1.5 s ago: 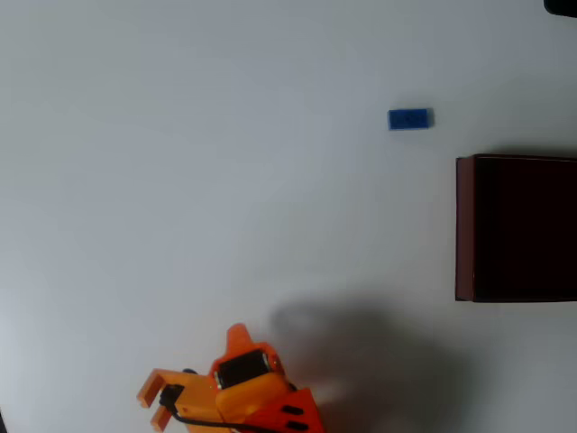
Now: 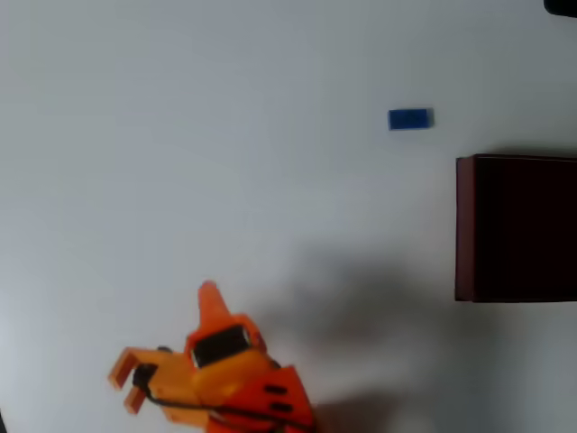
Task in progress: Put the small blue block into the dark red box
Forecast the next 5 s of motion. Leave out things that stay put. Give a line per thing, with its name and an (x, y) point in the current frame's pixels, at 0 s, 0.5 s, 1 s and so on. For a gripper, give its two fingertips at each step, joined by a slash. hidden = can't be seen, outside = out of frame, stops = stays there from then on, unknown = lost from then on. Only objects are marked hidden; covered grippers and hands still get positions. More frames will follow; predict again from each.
gripper: (224, 309)/(217, 293) (293, 243)/(291, 210) (342, 191)/(341, 153) (371, 150)/(370, 115) (396, 133)/(397, 97) (411, 137)/(412, 101) (405, 144)/(405, 112) (417, 146)/(418, 136) (491, 182)/(497, 172) (526, 239)/(534, 232) (508, 260)/(532, 238)

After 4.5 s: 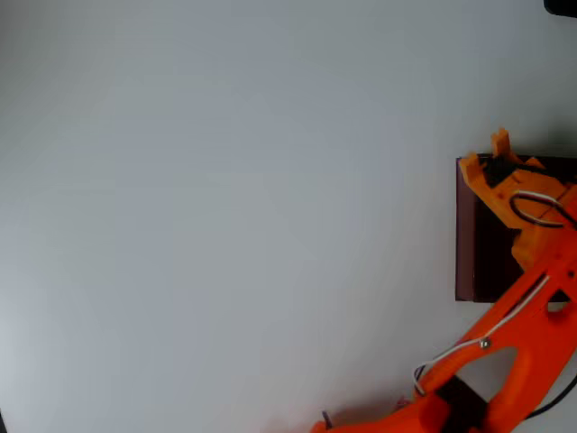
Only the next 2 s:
gripper: (526, 239)/(534, 232) (508, 260)/(532, 238) (377, 294)/(386, 277) (236, 329)/(236, 329) (222, 339)/(222, 339)

